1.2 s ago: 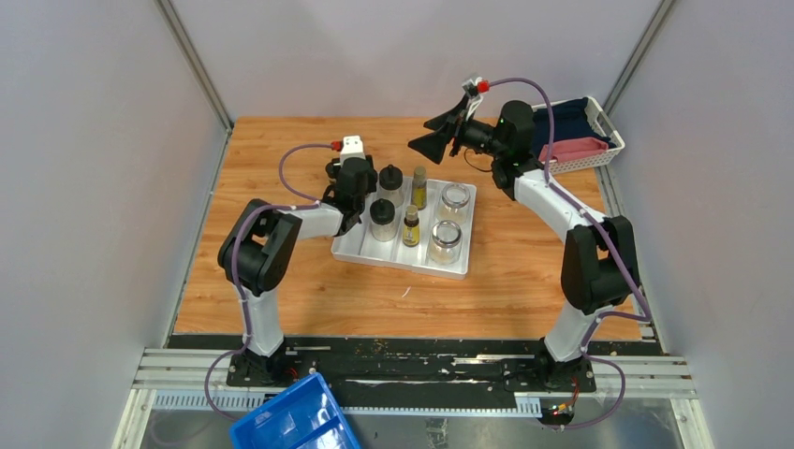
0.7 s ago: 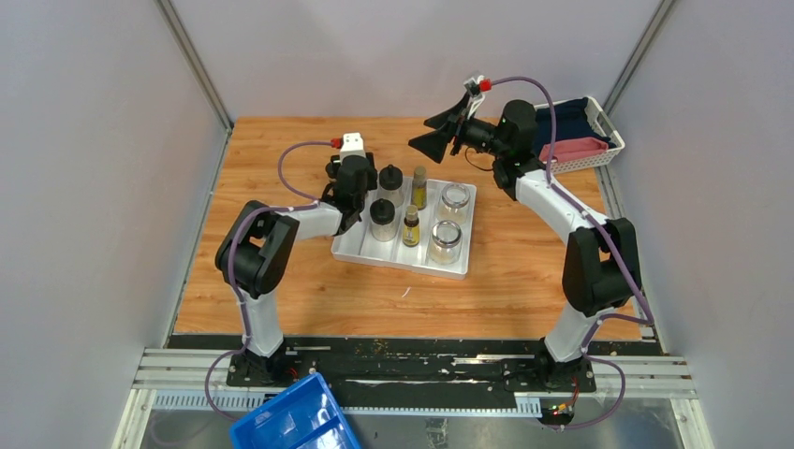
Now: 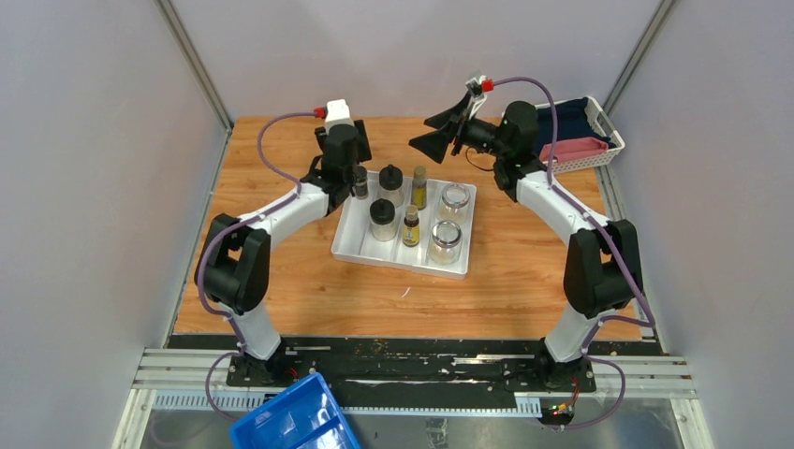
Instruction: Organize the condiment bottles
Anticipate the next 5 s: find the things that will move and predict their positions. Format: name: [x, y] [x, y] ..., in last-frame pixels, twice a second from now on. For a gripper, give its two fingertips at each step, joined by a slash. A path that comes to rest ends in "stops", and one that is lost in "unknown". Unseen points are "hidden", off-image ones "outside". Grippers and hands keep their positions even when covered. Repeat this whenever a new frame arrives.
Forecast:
small dark spice bottle: hidden [335, 177] [336, 180] [335, 180] [333, 180] [326, 174] [332, 193] [347, 216] [350, 224] hidden hidden
robot's left gripper: [337, 143]/[360, 138] [327, 157]/[346, 151] [327, 181]/[345, 176] [328, 179]/[342, 176] [328, 178]/[340, 175] [318, 171]/[331, 168] [323, 191]/[337, 188] [338, 212]/[352, 212] [342, 221]/[355, 221] [345, 218]/[358, 218] [336, 221]/[369, 219]

